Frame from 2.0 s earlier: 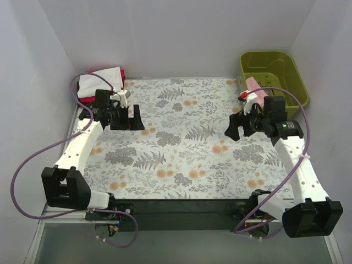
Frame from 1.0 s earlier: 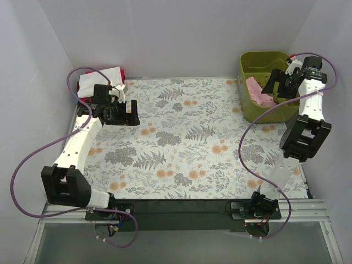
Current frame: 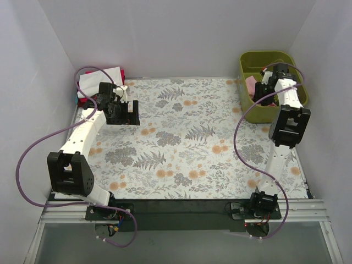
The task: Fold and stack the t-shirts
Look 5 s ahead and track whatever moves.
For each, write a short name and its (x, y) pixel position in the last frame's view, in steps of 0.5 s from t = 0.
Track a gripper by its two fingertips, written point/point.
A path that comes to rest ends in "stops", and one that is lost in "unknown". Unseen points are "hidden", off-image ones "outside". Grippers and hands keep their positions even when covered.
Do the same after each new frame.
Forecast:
pink t-shirt: (260, 93) (258, 80) (250, 55) (188, 125) (178, 136) (178, 136) (178, 137) (180, 116) (208, 102) (201, 110) (168, 141)
robot's left gripper: (122, 124)/(140, 124) (123, 122)/(141, 122) (123, 118)/(141, 117) (126, 114)/(143, 115) (139, 134)/(150, 137) (149, 150)/(157, 153) (152, 143)/(153, 143) (146, 96)/(147, 97) (153, 92)/(153, 93) (134, 93)/(135, 92) (106, 128)/(119, 120)
robot's right gripper: (254, 105)/(259, 106) (263, 86)/(263, 86) (255, 43)/(255, 43) (213, 103)/(225, 91) (197, 141)/(202, 133) (196, 153)/(201, 147) (201, 146)/(201, 146) (216, 97)/(216, 97) (259, 53)/(259, 53) (204, 40)/(204, 40) (184, 104)/(189, 90)

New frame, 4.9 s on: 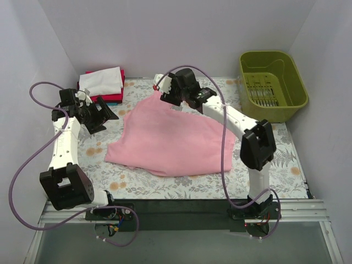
pink t-shirt: (168, 141) (168, 141) (166, 148) (164, 154) (164, 161) stops
robot's left gripper: (107, 128)/(119, 118) (119, 129)/(130, 128) (127, 141)/(133, 142) (119, 168)/(125, 170) (128, 111)/(133, 112) (131, 112)/(138, 111) (143, 114)/(149, 114) (155, 124)/(160, 124) (161, 127)/(162, 128) (157, 117)/(163, 122) (155, 118)/(160, 121)
robot's right gripper: (172, 96)/(177, 83) (216, 123)/(222, 115) (223, 126)/(227, 122) (225, 147)/(227, 144) (225, 125)/(228, 122) (224, 132)/(227, 128) (224, 134)/(226, 132) (224, 136)/(226, 134) stops

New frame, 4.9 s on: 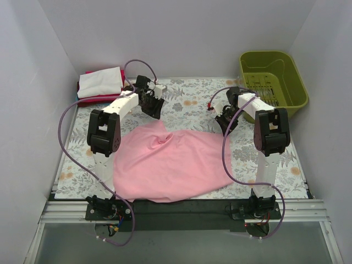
pink t-shirt: (167, 162) (167, 162) (167, 162) (167, 162) (166, 162) (166, 154) (167, 113) (163, 74) (169, 110) (173, 160) (175, 155)
robot's left gripper: (155, 116)/(160, 118) (158, 120)/(163, 123) (159, 121)/(163, 123) (160, 122)/(161, 122) (159, 120)/(160, 120) (146, 110)/(146, 110) (103, 69)/(104, 69) (77, 52)/(78, 53) (43, 45)/(45, 45) (87, 79)/(88, 79) (122, 103)/(123, 103)
robot's right gripper: (225, 136)/(225, 136) (225, 136)/(225, 136) (225, 137)/(225, 137) (225, 135)/(228, 132) (223, 134)/(226, 130) (224, 133)/(224, 133) (230, 72)/(230, 72) (255, 53)/(255, 53) (291, 53)/(291, 53) (232, 87)/(232, 87) (222, 107)/(222, 107)

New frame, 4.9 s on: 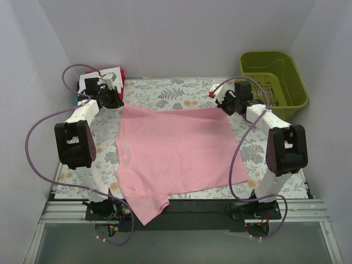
pink t-shirt: (175, 155) (175, 154) (176, 159) (175, 163) stops
robot's left gripper: (123, 104)/(124, 104) (123, 102)/(124, 102) (126, 120)/(127, 120) (132, 153)/(132, 153) (129, 157)/(130, 157) (130, 158)/(134, 161) (137, 141)/(141, 143) (145, 141)/(148, 143) (156, 146)/(159, 149) (145, 139)/(148, 141) (130, 146)/(133, 147)
robot's right gripper: (222, 107)/(222, 107) (222, 100)/(222, 100) (226, 103)/(226, 103) (228, 123)/(228, 123) (229, 126)/(229, 126) (230, 132)/(231, 128) (226, 115)/(226, 115) (225, 129)/(225, 129) (226, 129)/(226, 129) (224, 126)/(224, 126) (221, 129)/(221, 129)

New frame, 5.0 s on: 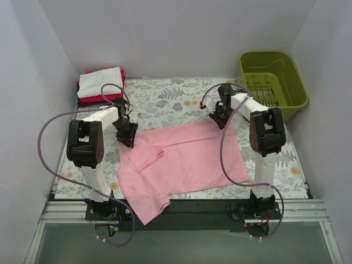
pink t-shirt: (175, 164) (170, 139) stops
robot's left gripper: (130, 146)/(133, 147) (126, 120)/(131, 121) (127, 128)/(133, 132) (126, 173)/(128, 180) (125, 180)/(126, 187) (127, 180)/(127, 189) (127, 181)/(127, 182) (128, 178)/(128, 179) (129, 176)/(129, 185) (129, 179)/(129, 185) (129, 179)/(129, 180)
robot's right gripper: (221, 129)/(221, 129) (216, 110)/(218, 106) (223, 123)/(226, 114) (229, 159)/(230, 153) (228, 161)/(228, 155) (228, 156)/(228, 155) (228, 155)/(228, 155) (229, 156)/(229, 156) stops

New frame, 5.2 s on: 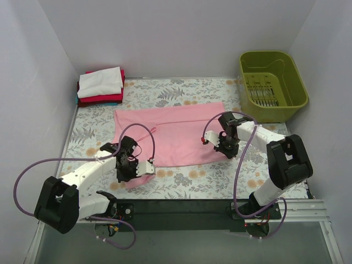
pink t-shirt: (169, 139) (175, 138) (175, 133) (175, 131) (175, 129) stops
robot's left gripper: (128, 180)/(128, 181) (130, 165)/(130, 166) (133, 142)/(133, 143) (136, 130)/(136, 131) (134, 125)/(134, 125) (134, 123)/(134, 124) (133, 122)/(133, 123) (133, 122)/(134, 123) (133, 122)/(133, 122) (132, 124)/(132, 125) (131, 121)/(133, 126)
robot's right gripper: (229, 157)/(229, 157) (235, 156)/(235, 156) (234, 144)/(234, 144) (232, 138)/(232, 138) (231, 131)/(231, 131) (231, 128)/(231, 128) (230, 126)/(230, 126) (230, 122)/(230, 122) stops

